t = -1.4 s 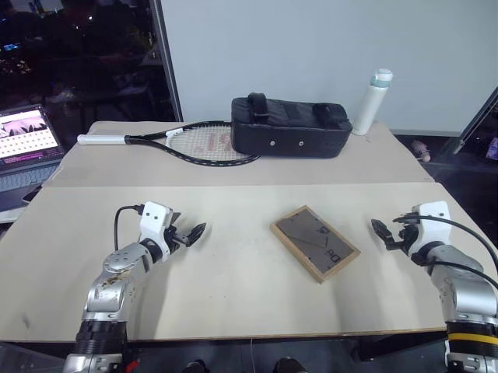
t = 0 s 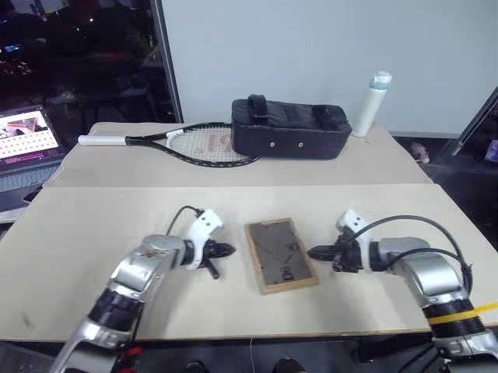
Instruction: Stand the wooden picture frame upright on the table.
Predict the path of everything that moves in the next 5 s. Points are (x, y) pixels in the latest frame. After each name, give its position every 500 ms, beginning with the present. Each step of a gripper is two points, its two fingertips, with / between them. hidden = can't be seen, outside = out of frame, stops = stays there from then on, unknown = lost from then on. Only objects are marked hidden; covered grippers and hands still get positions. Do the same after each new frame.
wooden picture frame: (281, 255) (265, 257) (260, 258) (263, 257) (261, 258) (262, 249) (265, 251) (261, 253) (260, 251) (260, 249) (255, 246)
left gripper: (236, 249)/(232, 249) (228, 257)/(224, 257) (235, 266)/(230, 267) (256, 270)/(247, 274) (256, 271)/(250, 274) (251, 263)/(246, 266) (254, 265)/(247, 267) (251, 263)/(245, 265) (251, 261)/(244, 263) (250, 259)/(244, 261) (245, 255)/(239, 257)
right gripper: (307, 253)/(310, 251) (292, 259)/(295, 258) (289, 265)/(292, 264) (290, 270)/(293, 269) (289, 273)/(291, 272) (314, 228)/(318, 228) (272, 228)/(282, 211) (263, 257)/(262, 231) (264, 247)/(270, 228) (256, 258)/(261, 236) (264, 256)/(271, 234)

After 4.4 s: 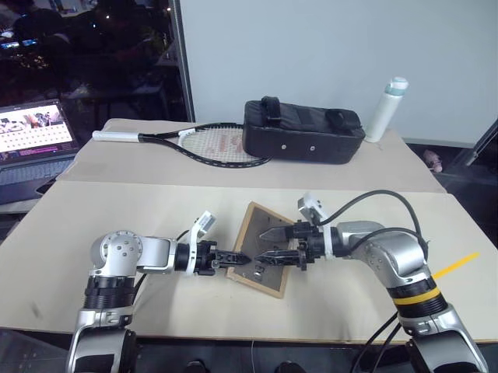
wooden picture frame: (261, 249) (256, 247) (252, 244) (248, 237) (253, 224) (261, 227) (261, 221) (267, 187) (279, 194) (290, 200) (297, 204)
left gripper: (251, 260)/(245, 262) (246, 256)/(240, 258) (241, 252)/(235, 254) (236, 244)/(231, 246) (239, 230)/(234, 233) (245, 232)/(240, 235) (233, 224)/(228, 228) (208, 210)/(198, 205) (213, 216)/(201, 206) (217, 222)/(204, 207) (217, 228)/(204, 211)
right gripper: (254, 258)/(259, 236) (263, 257)/(269, 235) (271, 255)/(279, 233) (284, 248)/(294, 224) (296, 226)/(306, 195) (289, 218)/(291, 191) (289, 213)/(289, 196) (287, 208)/(295, 196) (286, 221)/(293, 214) (285, 234)/(291, 232) (296, 247)/(305, 242)

